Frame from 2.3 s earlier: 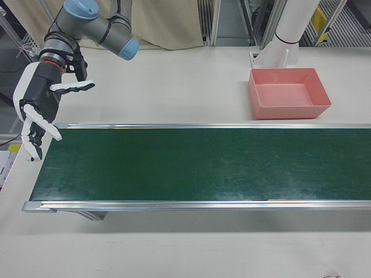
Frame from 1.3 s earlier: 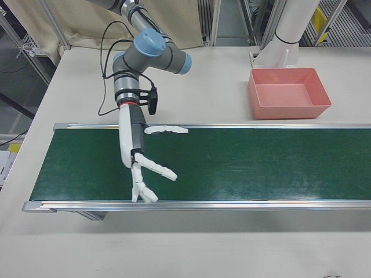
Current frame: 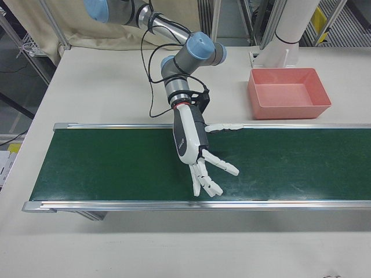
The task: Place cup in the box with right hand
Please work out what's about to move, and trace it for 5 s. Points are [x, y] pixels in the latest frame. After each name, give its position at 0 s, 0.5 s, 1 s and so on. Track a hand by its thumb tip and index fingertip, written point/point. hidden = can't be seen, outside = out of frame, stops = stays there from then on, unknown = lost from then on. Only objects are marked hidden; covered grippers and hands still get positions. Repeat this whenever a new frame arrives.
blue plastic cup: hidden hidden hidden [361, 153] [331, 153] [301, 152] [272, 152] [250, 148] [246, 131] [242, 114] [247, 95]
robot hand: [243, 126]/[238, 173] [241, 129]/[233, 178] [239, 131]/[229, 182] [237, 133]/[225, 186] [239, 132]/[230, 184] [242, 131]/[235, 181] [242, 129]/[237, 180] [242, 125]/[239, 175] [241, 113]/[245, 154] [241, 101]/[251, 133] [247, 86]/[263, 111]

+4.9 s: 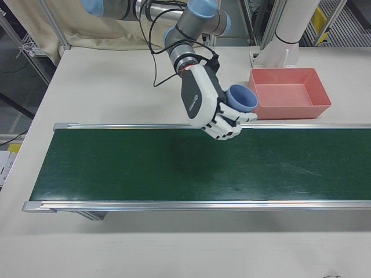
blue plastic cup: [239, 100] [273, 77] [293, 65] [291, 72] [292, 79] [290, 91] [289, 98] [289, 97] [289, 96] [290, 99] [291, 102]
robot hand: [240, 92]/[256, 117] [272, 67]/[290, 89] [291, 55]/[310, 73] [290, 63]/[305, 79] [287, 69]/[306, 90] [296, 58]/[318, 85] [284, 54]/[308, 86] [237, 65]/[260, 100] [187, 73]/[199, 113] [131, 76]/[108, 123] [85, 83]/[35, 134]

